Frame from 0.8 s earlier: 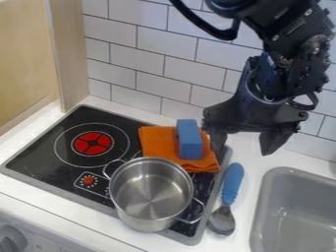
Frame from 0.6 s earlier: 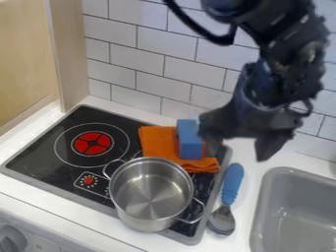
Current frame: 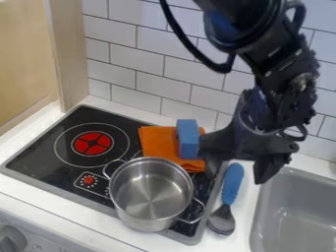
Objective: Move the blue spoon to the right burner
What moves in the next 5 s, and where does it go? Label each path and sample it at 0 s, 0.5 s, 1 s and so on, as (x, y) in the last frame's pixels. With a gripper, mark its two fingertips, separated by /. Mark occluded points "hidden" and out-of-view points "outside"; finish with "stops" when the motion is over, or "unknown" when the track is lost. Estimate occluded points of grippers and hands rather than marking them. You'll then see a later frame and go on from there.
blue-handled spoon: (227, 199) (227, 199) (227, 199) (235, 201) (237, 201) (237, 195) (246, 168) (229, 137) (187, 114) (144, 91) (121, 91)
black robot gripper: (210, 177)/(259, 183) (215, 195)/(262, 204) (211, 197)/(255, 204) (222, 197)/(249, 202) (226, 198)/(246, 201) (226, 191)/(246, 194) (235, 163)/(256, 166) (216, 132)/(239, 135) (174, 111)/(196, 112) (132, 89)/(153, 90) (110, 90)/(130, 91)

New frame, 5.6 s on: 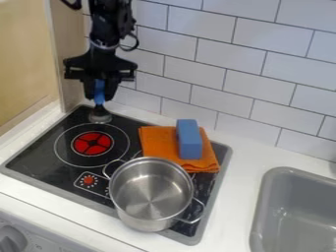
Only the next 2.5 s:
blue-handled spoon: (100, 98) (94, 113) (93, 118) stops
black robot gripper: (90, 99)/(108, 100) (84, 115)/(102, 116) (84, 120)/(102, 120) (84, 118)/(104, 119) (75, 119)/(106, 120) (70, 117)/(107, 119)

